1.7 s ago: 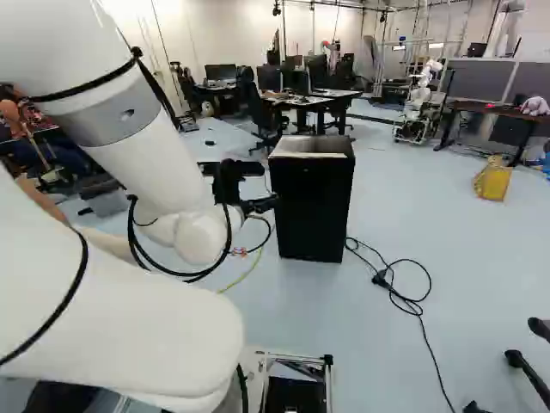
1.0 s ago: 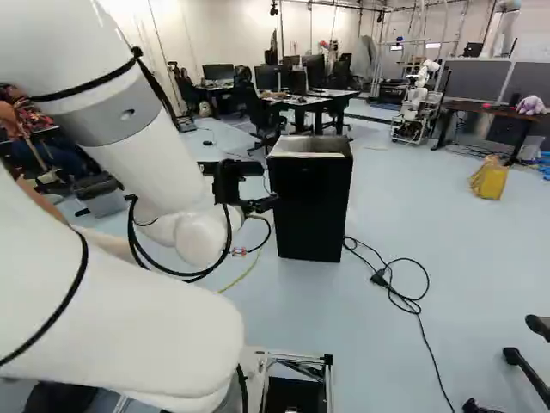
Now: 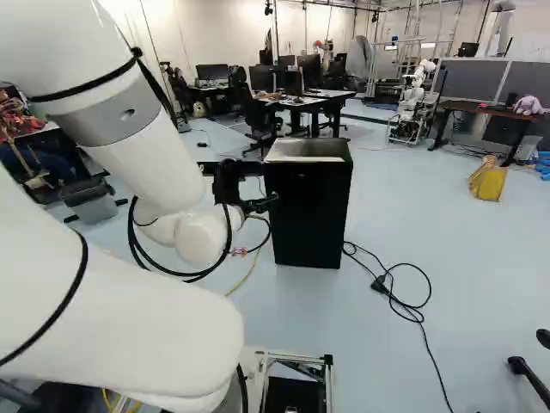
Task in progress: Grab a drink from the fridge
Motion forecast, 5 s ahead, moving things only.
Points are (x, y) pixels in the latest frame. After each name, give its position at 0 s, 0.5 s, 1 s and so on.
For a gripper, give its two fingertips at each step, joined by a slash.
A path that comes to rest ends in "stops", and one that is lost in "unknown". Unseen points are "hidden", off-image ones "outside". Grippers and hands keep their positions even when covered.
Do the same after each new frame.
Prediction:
black mini fridge door: (308, 214) (313, 218) (318, 222) (325, 225) (328, 230) stops
robot gripper: (238, 188)/(278, 195) (238, 188)/(278, 195) (238, 188)/(278, 195) (238, 188)/(278, 195) (238, 188)/(278, 195) (238, 188)/(278, 195) (239, 188)/(278, 195) (242, 186)/(279, 193) (245, 183)/(282, 190) (250, 182)/(286, 189) (255, 183)/(290, 191)

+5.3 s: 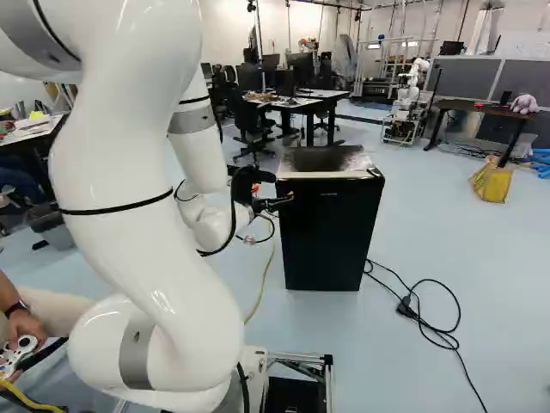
robot gripper: (258, 185)/(292, 193) (261, 188)/(295, 195) (263, 186)/(295, 193) (262, 184)/(294, 190) (263, 182)/(295, 188) (265, 181)/(296, 188) (268, 181)/(298, 189) stops

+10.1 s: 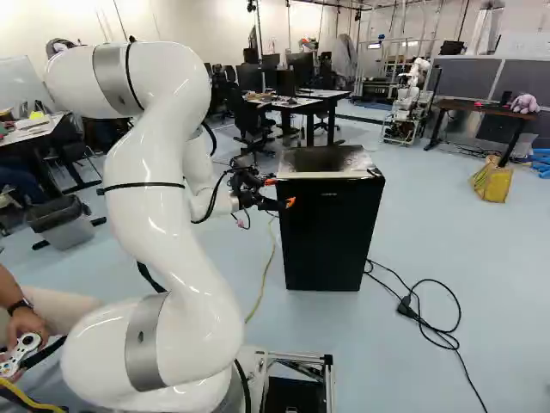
black mini fridge door: (327, 233) (327, 235) (327, 237) (328, 241) (329, 244) stops
robot gripper: (277, 180)/(296, 198) (277, 183)/(296, 201) (278, 187)/(297, 204) (276, 189)/(296, 207) (274, 192)/(295, 209) (274, 194)/(295, 211) (275, 194)/(296, 212) (278, 196)/(298, 215) (281, 198)/(301, 220) (285, 201)/(304, 225) (289, 202)/(306, 231)

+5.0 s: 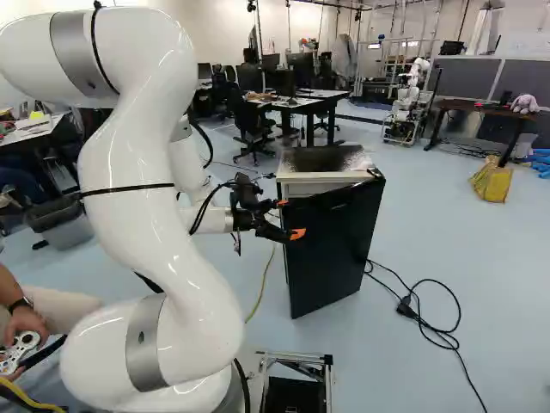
black mini fridge door: (330, 248) (332, 251) (334, 256) (338, 260) (342, 265) (347, 268) (352, 271) (358, 274) (374, 276) (390, 276) (398, 275)
robot gripper: (289, 202)/(306, 231) (296, 206)/(309, 237) (303, 213)/(312, 247) (312, 221)/(314, 259) (323, 228)/(317, 269) (335, 233)/(321, 273) (348, 236)/(328, 276) (366, 235)/(342, 273) (388, 233)/(358, 268) (408, 232)/(376, 267) (411, 230)/(380, 264)

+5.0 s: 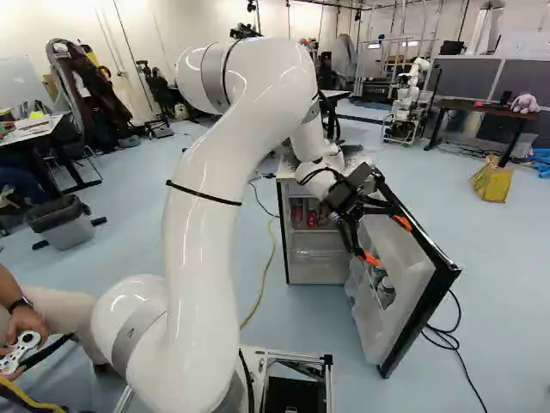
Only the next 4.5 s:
robot gripper: (411, 230)/(380, 264) (400, 215)/(387, 254) (383, 201)/(387, 240) (367, 193)/(384, 228) (351, 188)/(377, 217) (329, 186)/(364, 207) (305, 187)/(345, 201) (290, 196)/(330, 207) (275, 204)/(315, 213) (278, 207)/(315, 216)

